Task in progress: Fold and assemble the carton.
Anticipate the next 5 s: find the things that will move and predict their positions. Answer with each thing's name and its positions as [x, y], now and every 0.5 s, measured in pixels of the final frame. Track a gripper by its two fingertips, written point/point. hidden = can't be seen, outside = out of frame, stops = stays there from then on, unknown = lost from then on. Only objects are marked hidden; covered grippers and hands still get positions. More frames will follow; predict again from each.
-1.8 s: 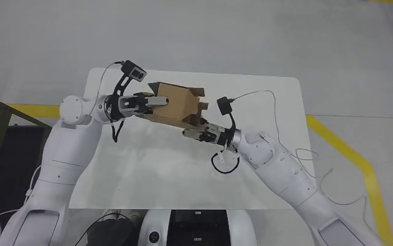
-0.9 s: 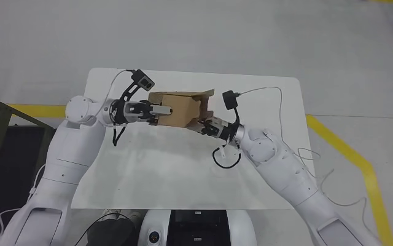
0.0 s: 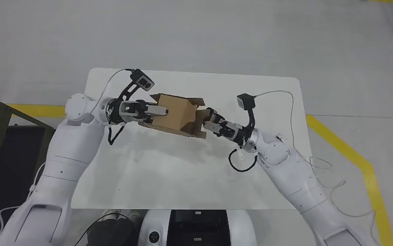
robot's left gripper: [169, 112]/[169, 112] [174, 115]/[174, 115] [176, 116]/[176, 116] [174, 112]/[173, 112] [164, 108]/[164, 107] [165, 109]/[165, 109] [168, 111]/[168, 110] [171, 112]/[171, 112] stops
robot's right gripper: [205, 125]/[200, 113] [198, 127]/[194, 114] [194, 129]/[192, 116] [192, 131]/[189, 117] [202, 127]/[196, 113] [198, 125]/[190, 116] [192, 124]/[186, 117] [188, 125]/[184, 119] [184, 123]/[183, 120] stops

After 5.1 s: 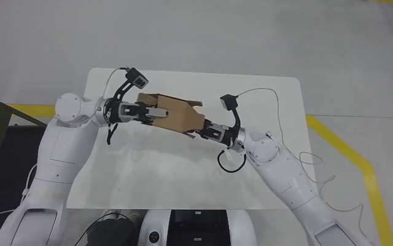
brown cardboard carton: [172, 113] [167, 115] [163, 114] [166, 101] [170, 105] [174, 111] [169, 117] [168, 117] [165, 124] [163, 123] [171, 128]
robot's left gripper: [169, 114]/[169, 114] [164, 115]/[163, 115] [160, 112]/[160, 112] [165, 98]/[165, 98] [170, 102]/[169, 102] [172, 111]/[172, 111] [173, 113]/[173, 113] [165, 113]/[165, 113] [167, 122]/[167, 122] [165, 119]/[165, 119] [171, 124]/[171, 124]
robot's right gripper: [183, 122]/[183, 122] [185, 121]/[185, 121] [195, 123]/[193, 115] [191, 166]/[188, 126] [187, 170]/[186, 124] [186, 170]/[184, 124] [184, 176]/[179, 131] [197, 163]/[193, 120] [204, 151]/[199, 112] [196, 162]/[189, 122] [189, 171]/[180, 130]

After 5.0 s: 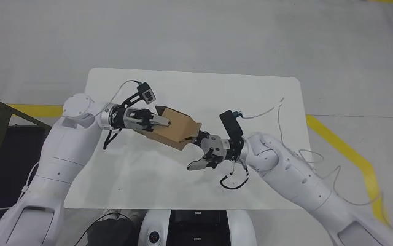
brown cardboard carton: [171, 128] [168, 126] [163, 117] [164, 114] [161, 115] [160, 118] [161, 122] stops
robot's left gripper: [171, 124]/[171, 124] [169, 122]/[169, 121] [160, 111]/[160, 111] [164, 111]/[164, 111] [167, 114]/[167, 114] [163, 115]/[163, 115] [165, 120]/[165, 120] stops
robot's right gripper: [189, 171]/[180, 130] [188, 169]/[178, 129] [194, 171]/[183, 129] [193, 171]/[182, 130] [189, 175]/[177, 133] [197, 173]/[184, 128] [199, 165]/[187, 123] [198, 163]/[187, 124] [198, 161]/[187, 122] [196, 162]/[185, 123] [193, 161]/[183, 123]

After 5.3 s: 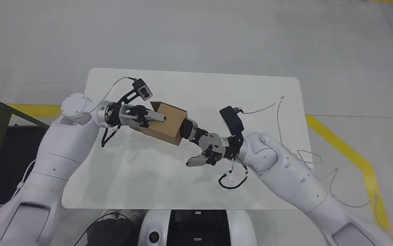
brown cardboard carton: [162, 123] [160, 121] [158, 128] [158, 137] [162, 130] [166, 124] [165, 124] [167, 125] [170, 126] [173, 128] [174, 129]
robot's left gripper: [167, 119]/[166, 119] [164, 117]/[164, 117] [163, 125]/[162, 125] [162, 134]/[162, 134] [157, 126]/[157, 126] [176, 116]/[176, 116] [175, 132]/[175, 132] [177, 134]/[177, 134] [180, 135]/[180, 135] [176, 129]/[200, 144] [183, 130]/[209, 145]
robot's right gripper: [189, 167]/[178, 128] [188, 166]/[177, 127] [195, 163]/[184, 124] [204, 155]/[195, 120] [211, 147]/[204, 115] [212, 144]/[209, 113] [215, 141]/[215, 111] [222, 135]/[222, 107] [236, 131]/[239, 102] [236, 131]/[239, 102] [233, 133]/[236, 103]

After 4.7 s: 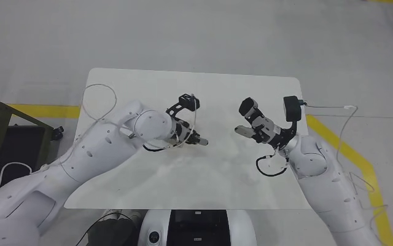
brown cardboard carton: [174, 129] [174, 129] [174, 129] [174, 129] [174, 129] [174, 129] [172, 131] [168, 134] [163, 140] [159, 143] [155, 146]
robot's left gripper: [181, 127]/[208, 144] [181, 122]/[203, 134] [142, 99]/[150, 103] [122, 93]/[135, 112] [117, 94]/[131, 113] stops
robot's right gripper: [236, 131]/[239, 102] [230, 134]/[233, 104] [211, 137]/[215, 109] [193, 138]/[200, 107] [191, 146]/[197, 113] [184, 146]/[188, 115] [181, 150]/[184, 119] [179, 165]/[180, 133] [179, 169]/[178, 135] [173, 174]/[168, 136] [166, 181]/[160, 142]

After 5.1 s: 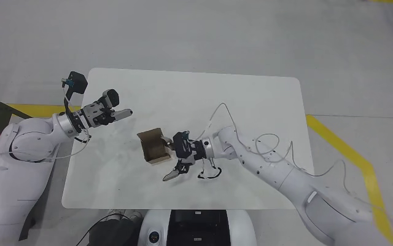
robot's left gripper: [117, 94]/[131, 113] [117, 94]/[131, 113] [117, 94]/[131, 113] [117, 94]/[131, 113] [111, 112]/[120, 134] [125, 133]/[132, 158] [118, 115]/[132, 146] [113, 110]/[132, 147] [113, 108]/[133, 144] [110, 112]/[129, 147] [123, 128]/[137, 164]
robot's right gripper: [165, 183]/[158, 143] [159, 187]/[151, 147] [155, 190]/[147, 151] [156, 185]/[147, 144] [172, 173]/[167, 131] [183, 164]/[184, 122] [185, 167]/[187, 123] [180, 169]/[182, 124] [184, 155]/[191, 114] [193, 155]/[201, 114] [195, 155]/[203, 115]

